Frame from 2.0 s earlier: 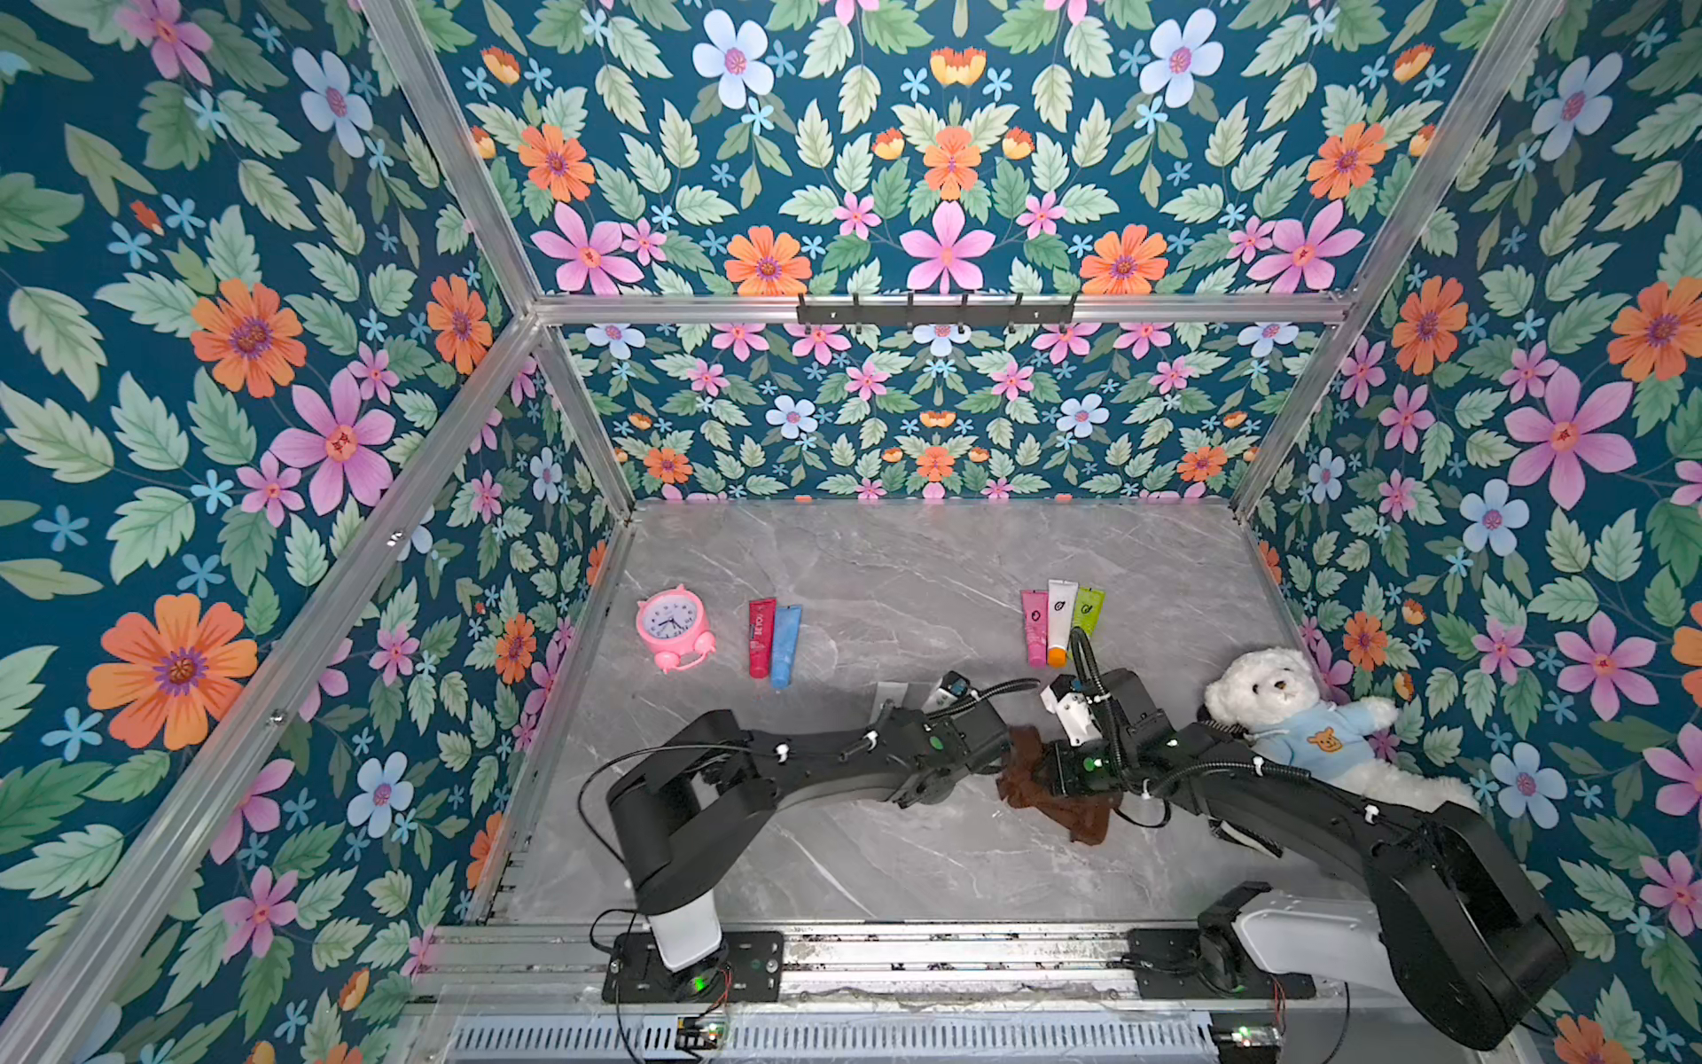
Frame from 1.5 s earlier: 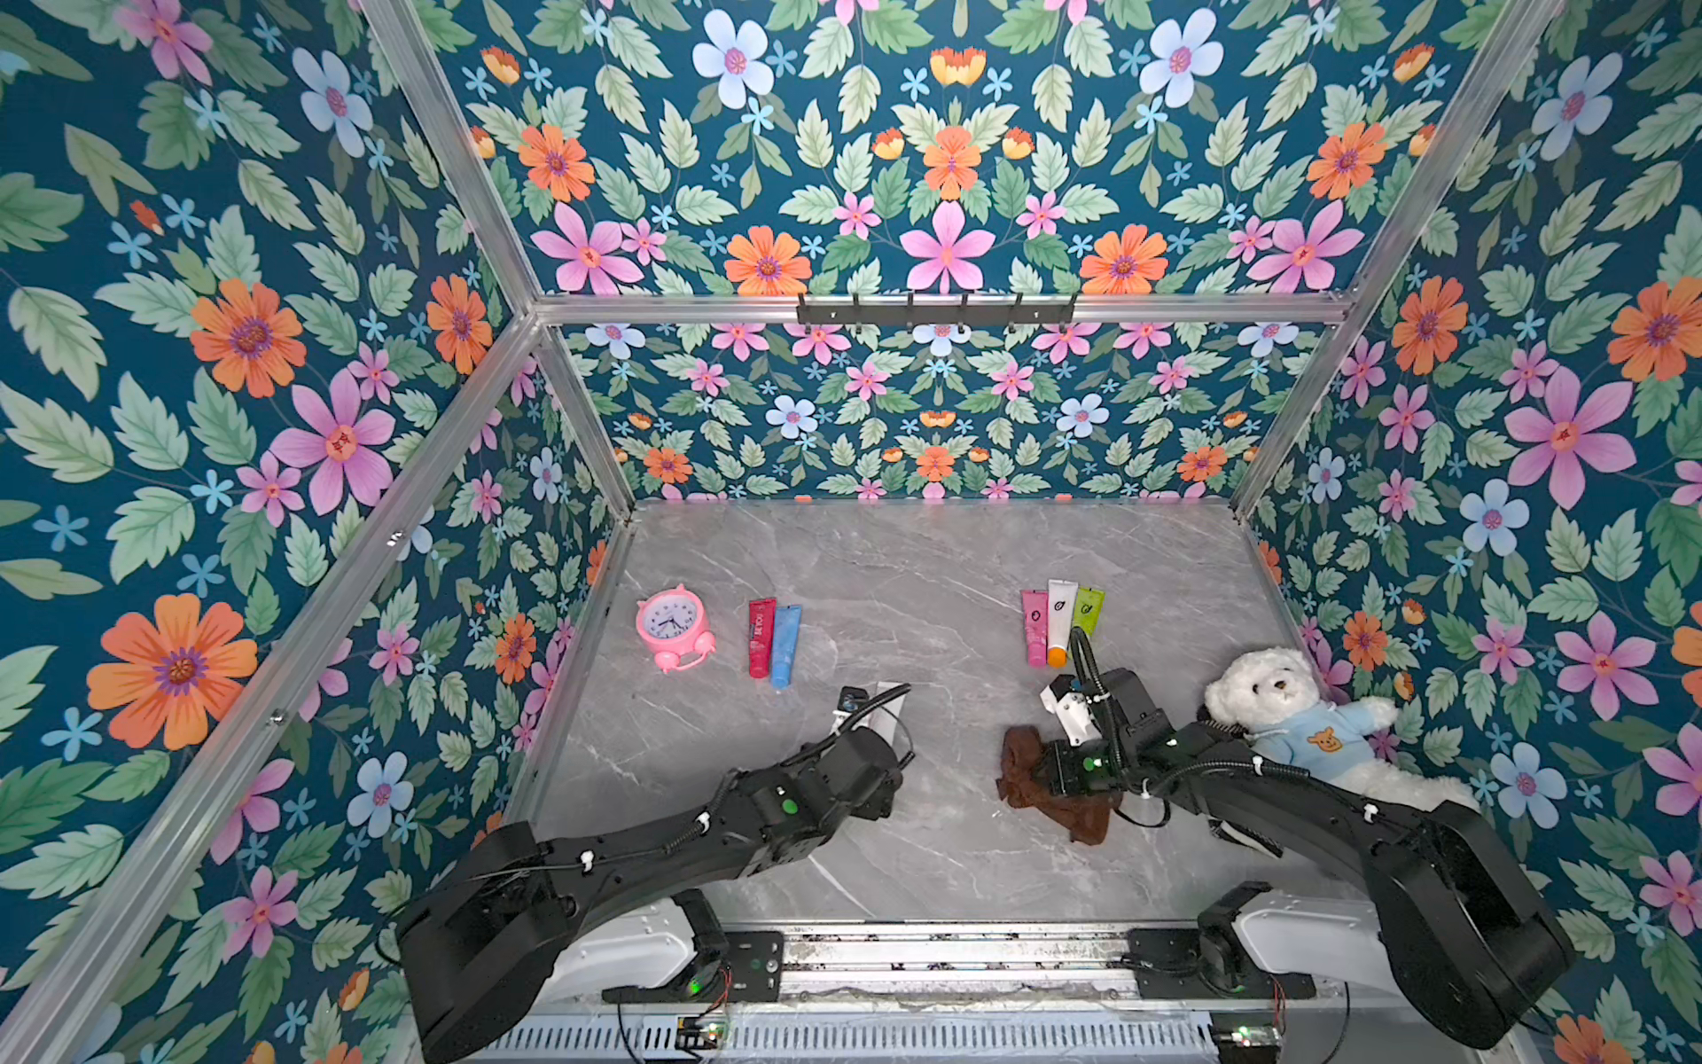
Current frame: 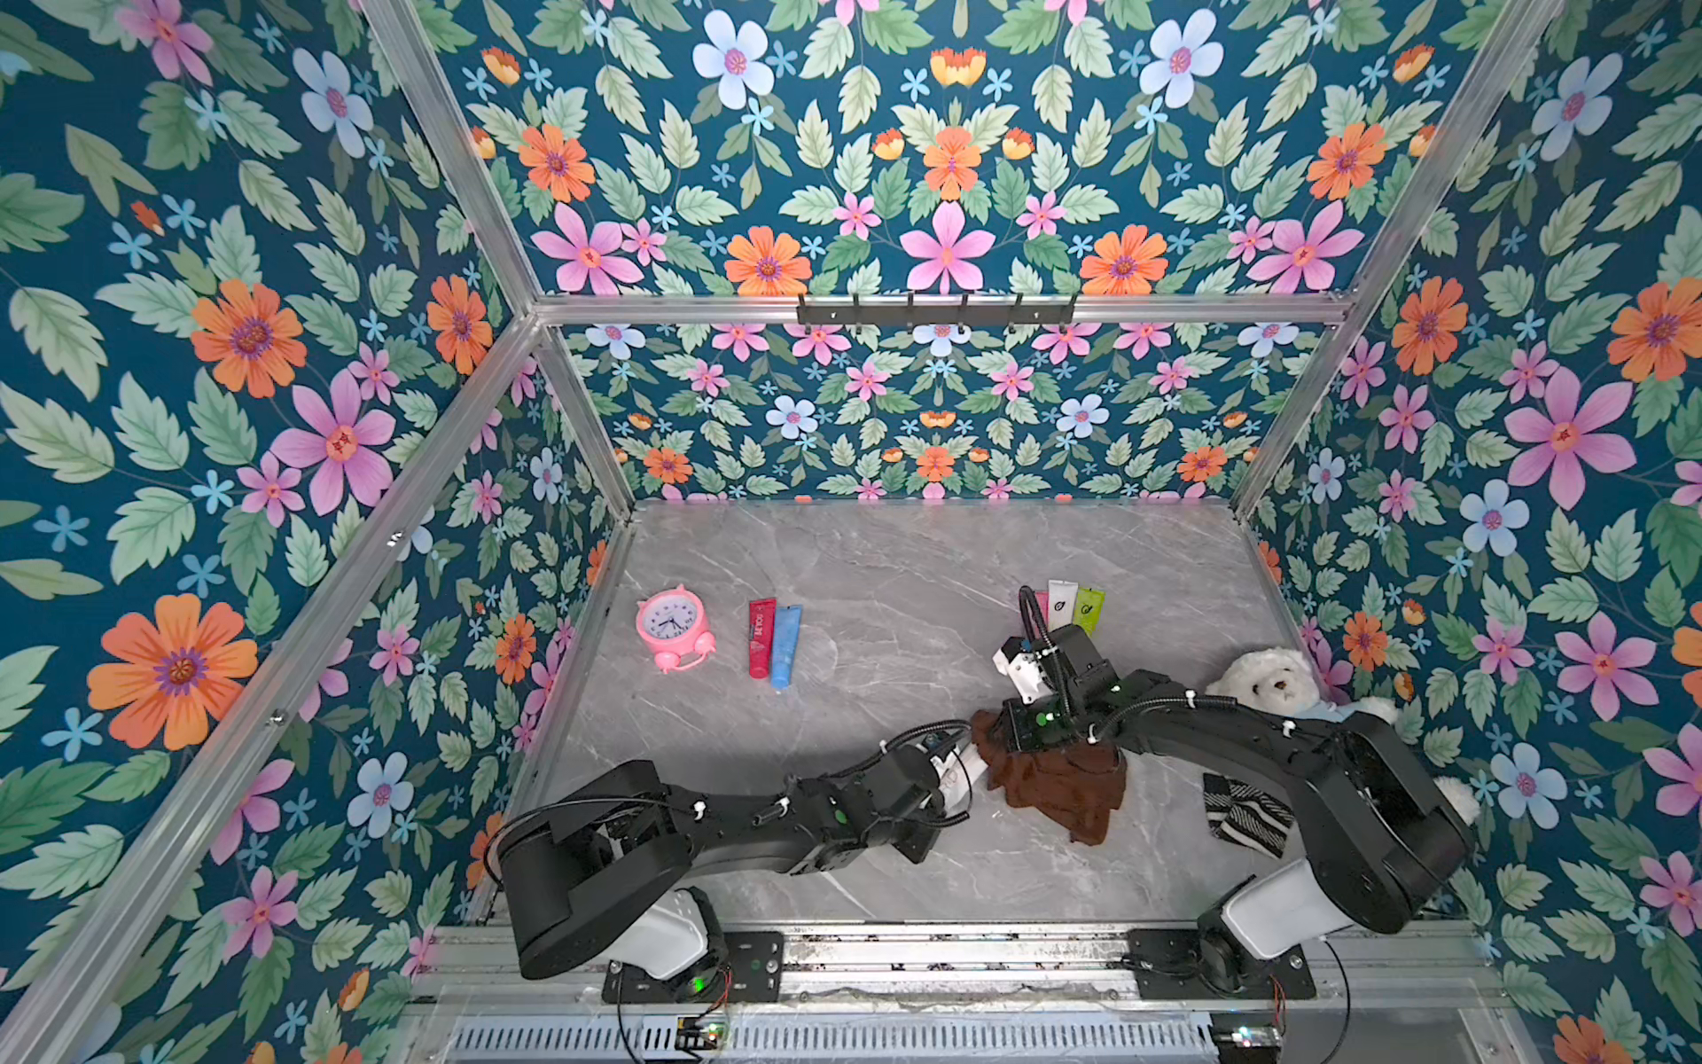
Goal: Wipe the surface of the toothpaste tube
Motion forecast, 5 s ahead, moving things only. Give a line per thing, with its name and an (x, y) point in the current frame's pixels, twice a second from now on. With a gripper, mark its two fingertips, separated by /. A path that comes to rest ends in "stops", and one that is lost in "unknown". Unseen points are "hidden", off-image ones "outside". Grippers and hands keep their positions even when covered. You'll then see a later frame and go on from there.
white toothpaste tube with red cap: (957, 774) (960, 777) (960, 777) (960, 777) (957, 776) (957, 775) (961, 771) (961, 772) (957, 777) (936, 739) (814, 641)
robot's left gripper: (929, 806)/(942, 816) (928, 807)/(941, 817) (931, 805)/(944, 815) (934, 805)/(946, 816) (936, 804)/(949, 814) (934, 804)/(947, 814) (939, 801)/(951, 811) (938, 803)/(951, 813) (938, 803)/(951, 814) (904, 783)/(918, 791) (807, 683)/(823, 683)
robot's right gripper: (990, 735)/(991, 735) (986, 772)/(987, 772) (994, 760)/(995, 760) (994, 741)/(994, 741) (968, 767)/(968, 767) (998, 749)/(999, 749) (980, 785)/(981, 784) (997, 740)/(998, 740) (967, 785)/(967, 785) (1014, 765)/(1015, 765) (1023, 784)/(1024, 783)

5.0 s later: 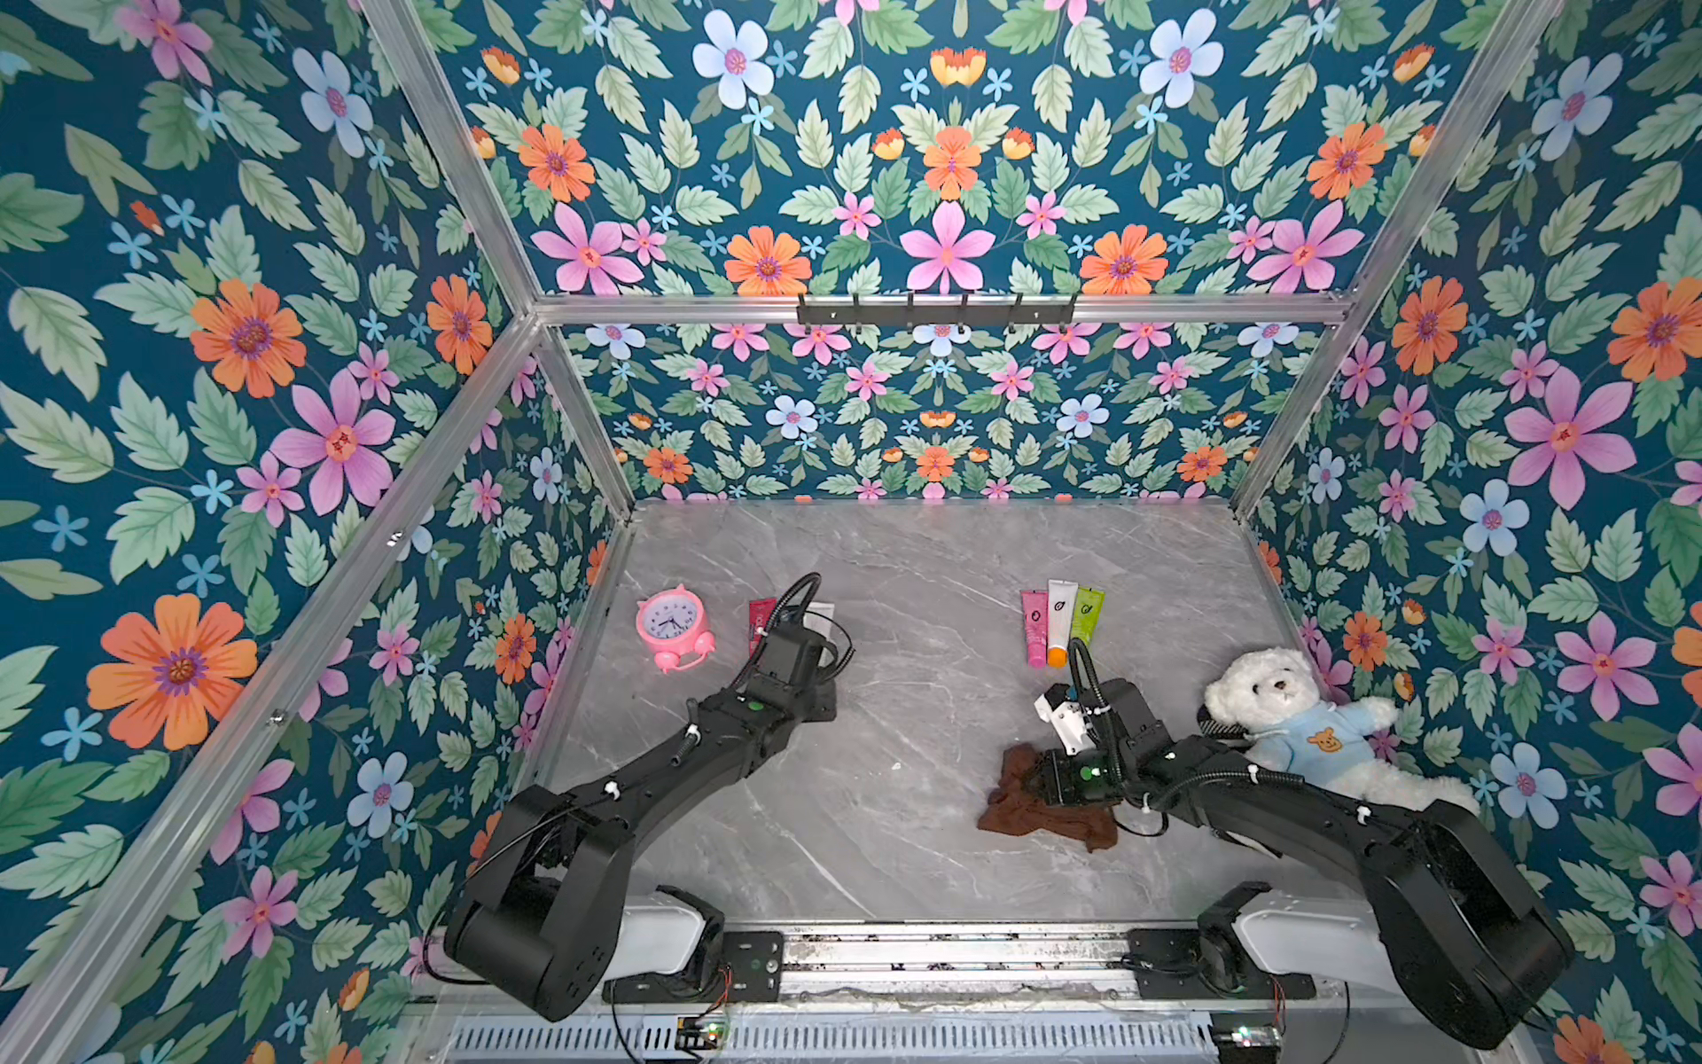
robot's left gripper: (807, 683)/(823, 683) (802, 678)/(817, 677) (805, 680)/(819, 678) (790, 669)/(829, 664) (820, 651)/(858, 646) (823, 656)/(861, 653) (948, 616)/(994, 622) (1006, 627)/(1051, 635) (1004, 645)/(1048, 653) (1009, 650)/(1036, 655) (993, 655)/(1006, 658)
robot's right gripper: (1023, 784)/(1024, 783) (1022, 783)/(1022, 783) (1020, 780)/(1021, 780) (1020, 781)/(1021, 780) (1020, 780)/(1020, 780) (1020, 781)/(1021, 781) (1045, 806)/(1045, 806) (1051, 825)/(1052, 825) stops

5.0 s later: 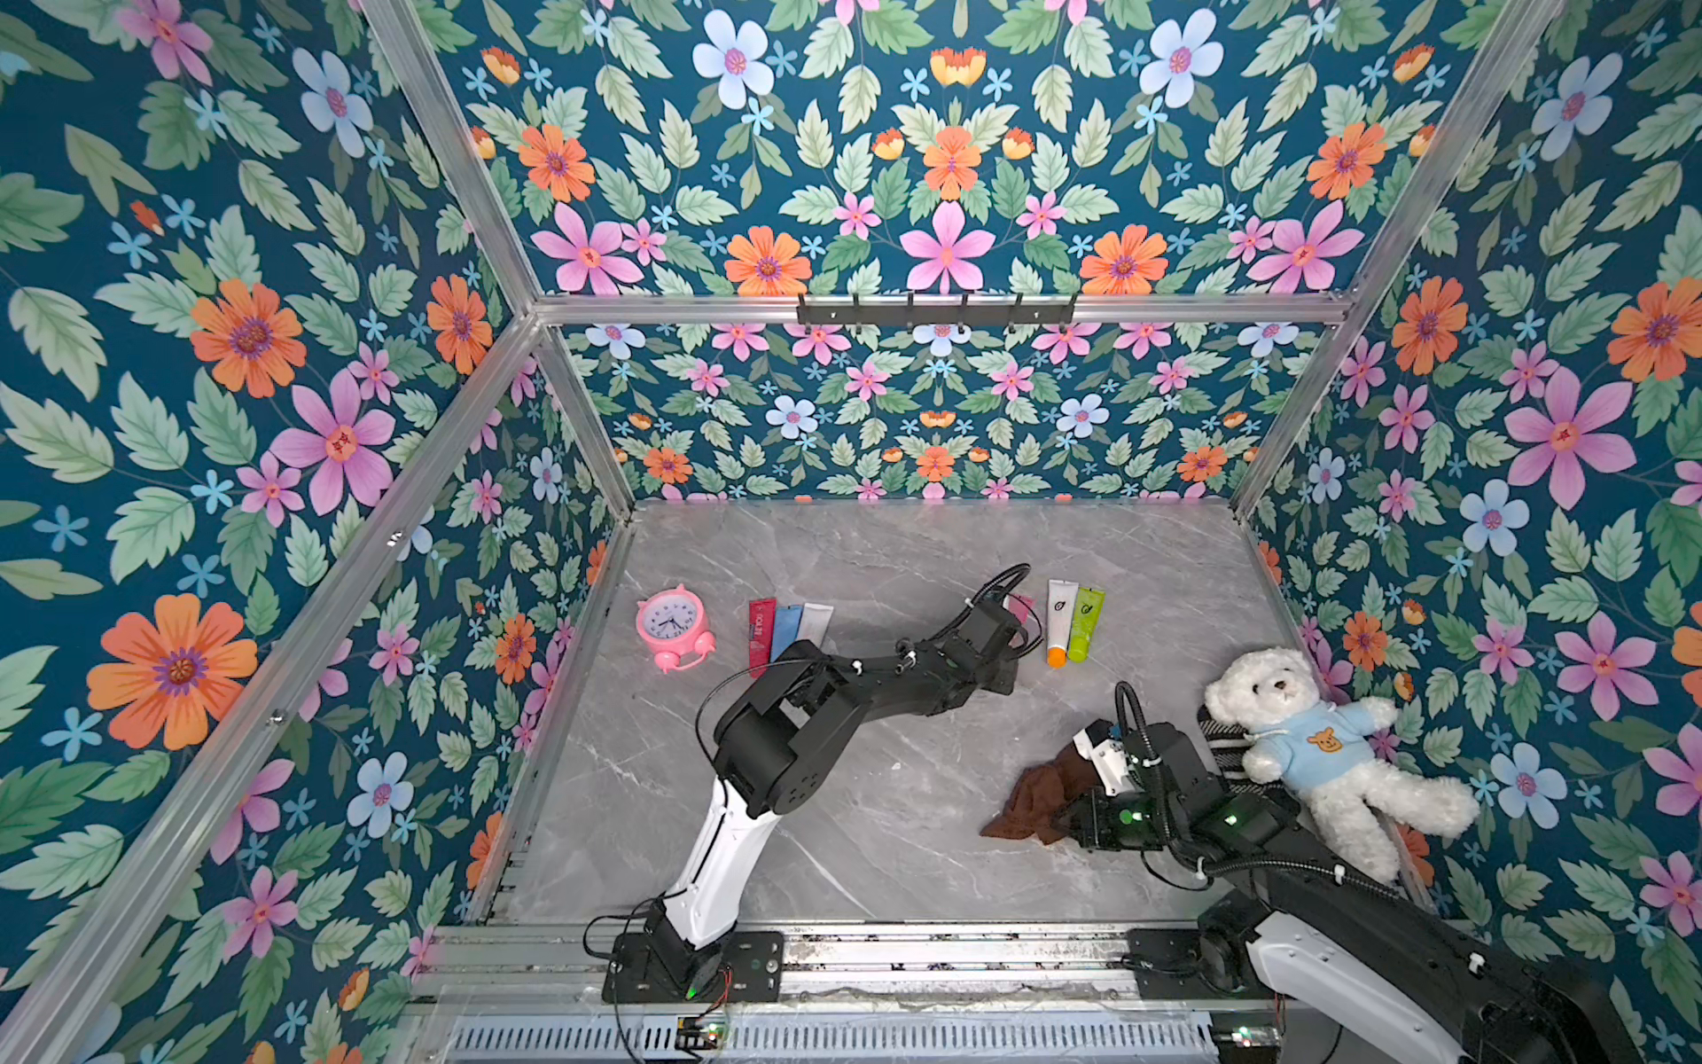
pink toothpaste tube: (1018, 630) (971, 678) (952, 753) (948, 762) stops
robot's left gripper: (993, 655)/(1006, 658) (949, 703)/(964, 709) (920, 781)/(934, 790) (917, 790)/(931, 799) stops
robot's right gripper: (1051, 821)/(1051, 821) (1048, 798)/(1049, 798) (1040, 724)/(1041, 724) (992, 739)/(993, 738) (976, 736)/(977, 736) (960, 768)/(961, 768) (989, 730)/(990, 730) (952, 767)/(952, 767) (970, 753)/(970, 753) (962, 755)/(963, 755) (979, 750)/(979, 750)

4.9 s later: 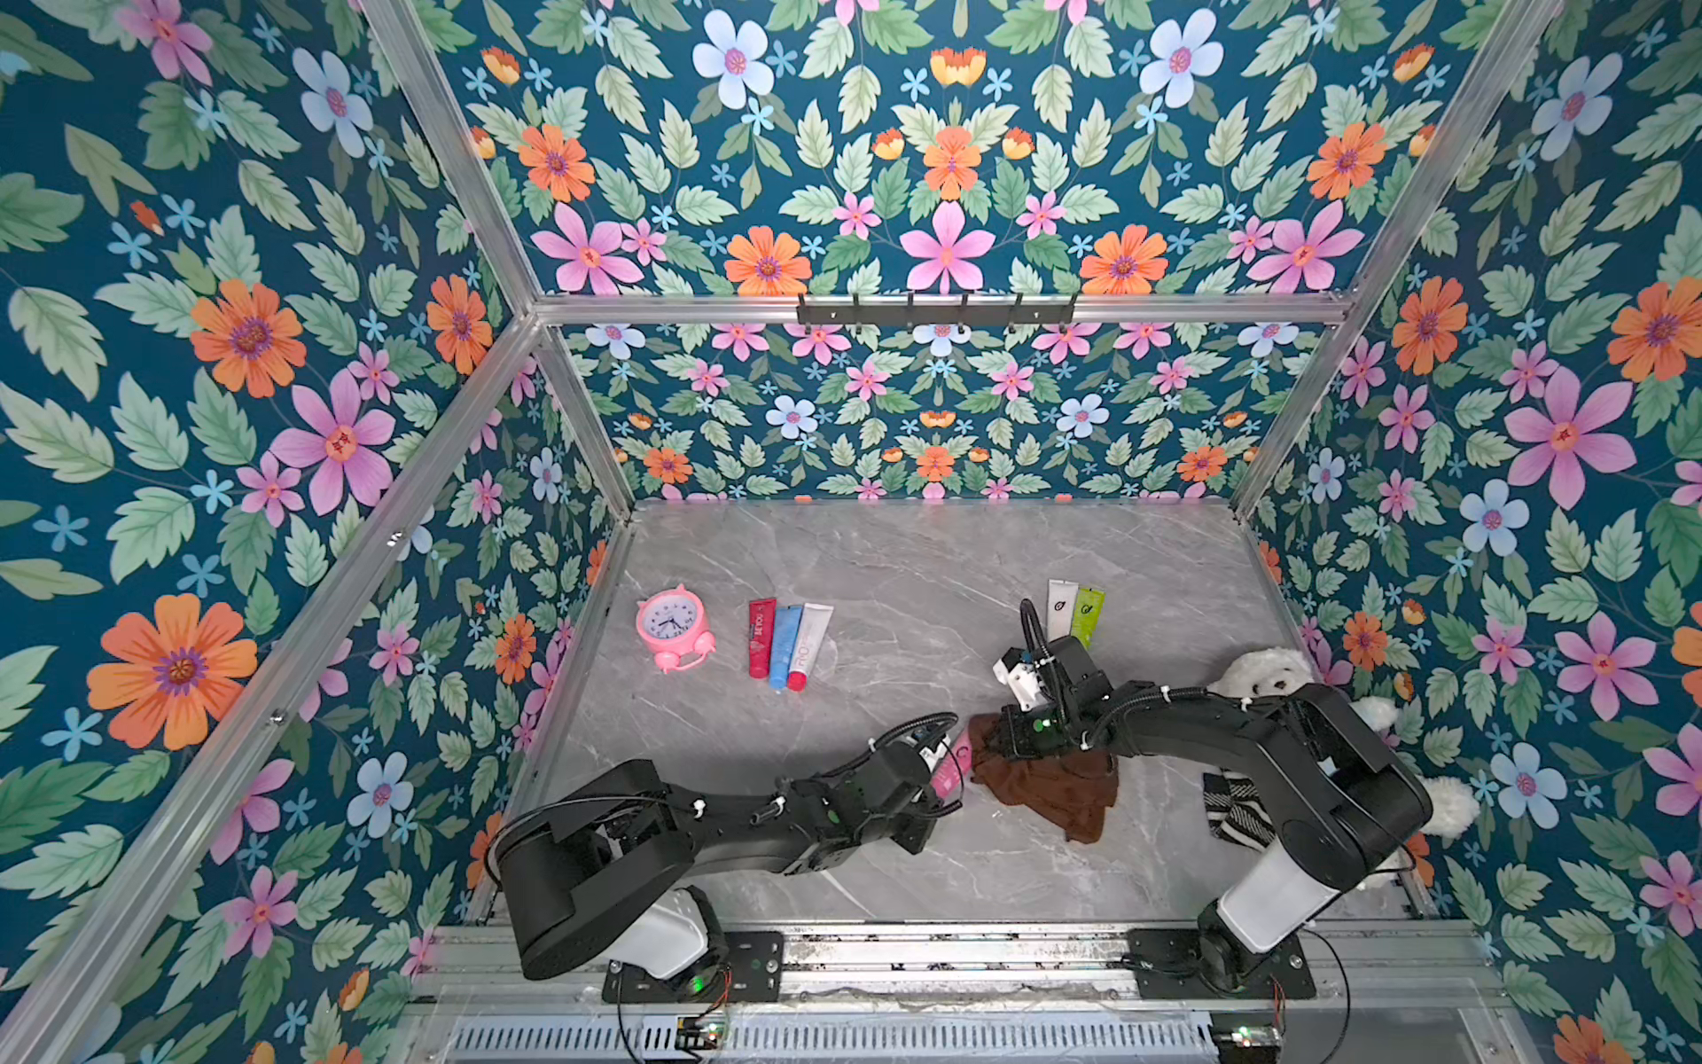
robot's right gripper: (985, 744)/(985, 744) (977, 750)/(978, 750) (986, 744)/(987, 744) (950, 770)/(951, 770) (976, 745)/(977, 745) (961, 779)/(961, 779) (1001, 758)/(1002, 758) (964, 779)/(965, 779) (1003, 758)/(1004, 758) (993, 732)/(994, 732) (957, 756)/(958, 756)

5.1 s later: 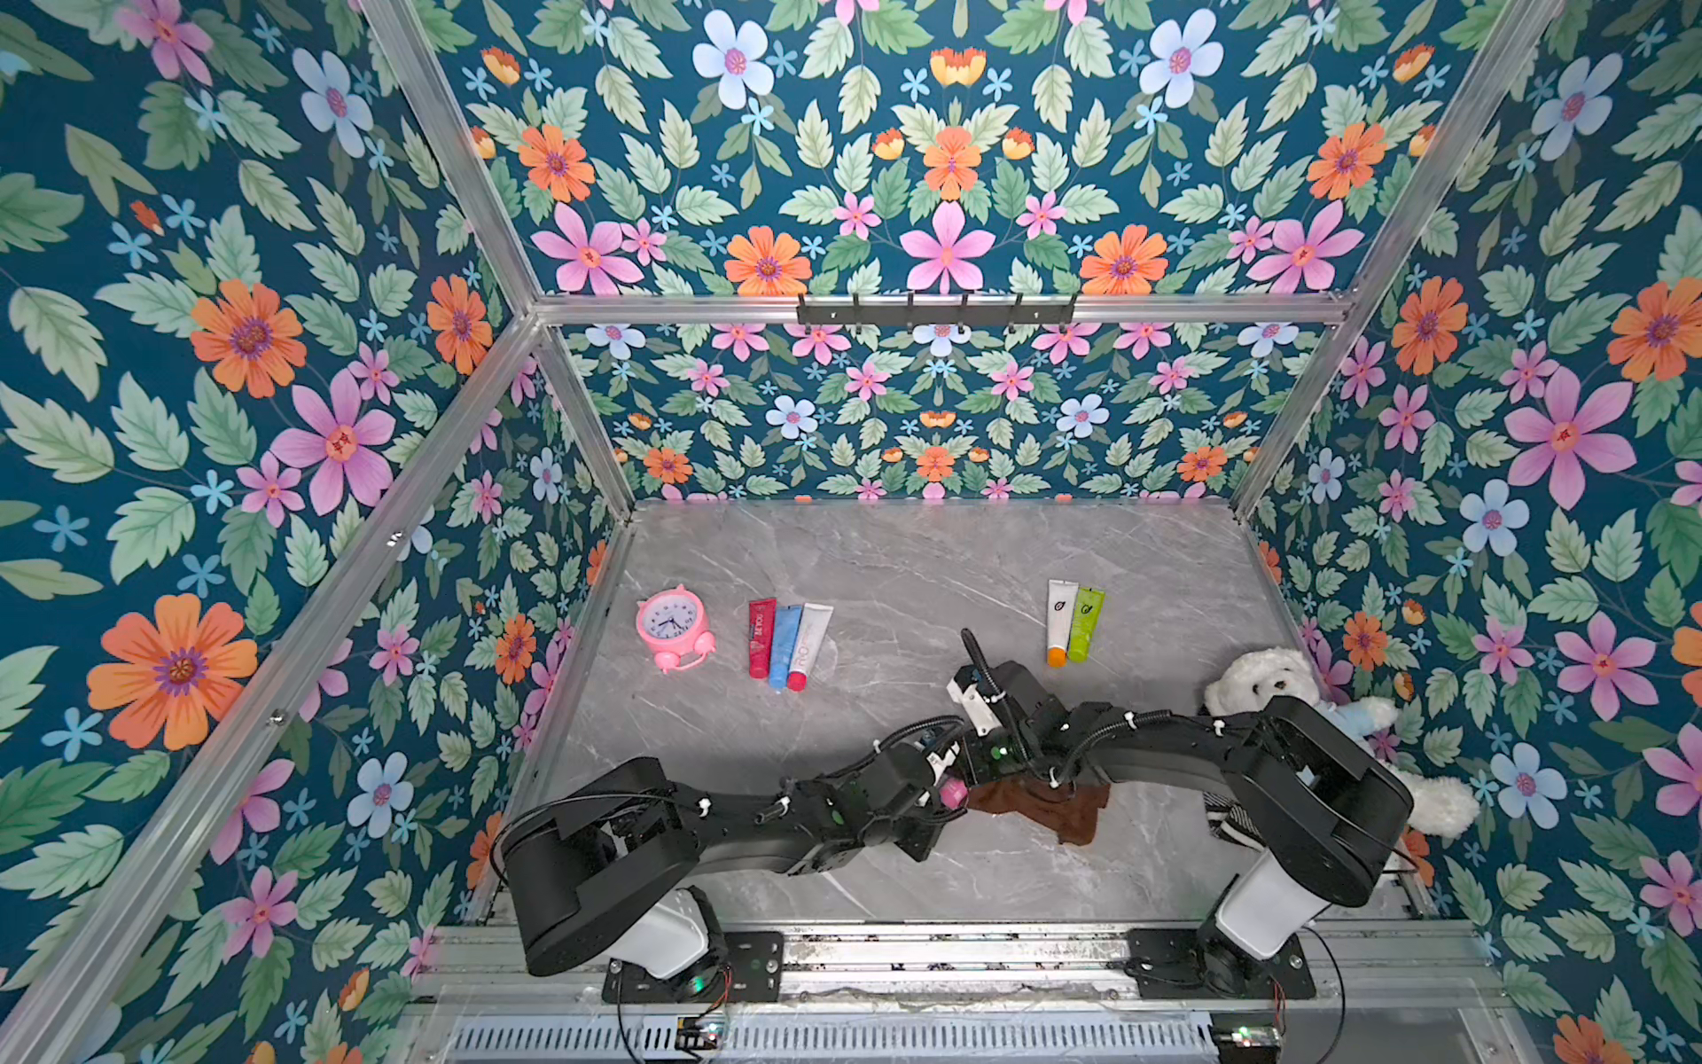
robot's right gripper: (953, 766)/(953, 766) (999, 751)/(1000, 751) (983, 775)/(984, 775) (1001, 776)/(1002, 776) (1011, 751)/(1012, 751) (995, 752)/(1008, 749) (998, 751)/(1023, 744) (985, 767)/(1015, 760) (981, 751)/(990, 749) (958, 766)/(960, 766) (958, 761)/(959, 761)

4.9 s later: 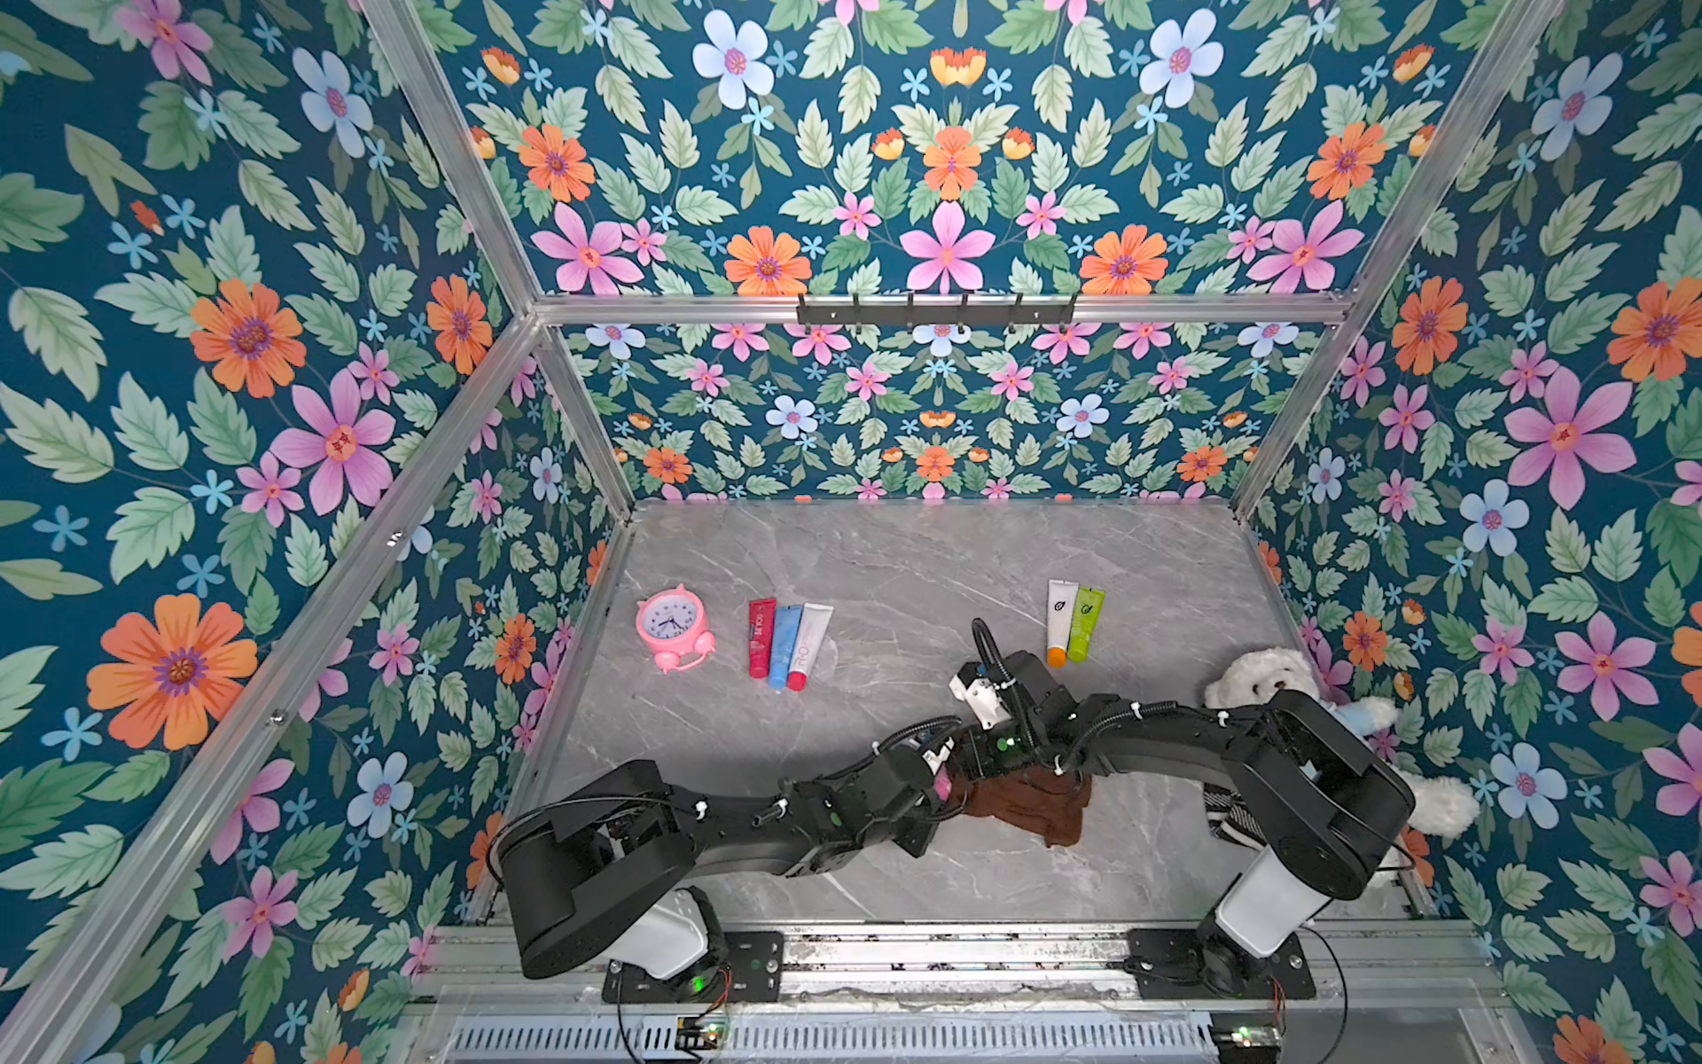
pink toothpaste tube: (952, 774) (955, 771) (957, 769) (960, 766) (960, 764) (958, 768) (953, 767) (948, 749) (944, 731) (939, 736) (934, 741)
brown cloth: (1021, 785) (1032, 774) (1033, 777) (1034, 779) (1034, 779) (1031, 783) (1031, 788) (1044, 790) stops
robot's left gripper: (929, 799)/(942, 809) (930, 798)/(944, 809) (931, 800)/(945, 810) (931, 800)/(944, 810) (932, 799)/(946, 809) (930, 797)/(943, 807) (932, 799)/(946, 809) (911, 778)/(927, 785) (927, 750)/(960, 758) (908, 738)/(929, 738) (920, 736)/(935, 736)
robot's right gripper: (953, 762)/(953, 762) (984, 744)/(985, 744) (960, 773)/(960, 773) (996, 754)/(997, 754) (966, 781)/(967, 781) (986, 752)/(987, 752) (963, 767)/(964, 767) (1021, 763)/(1023, 763) stops

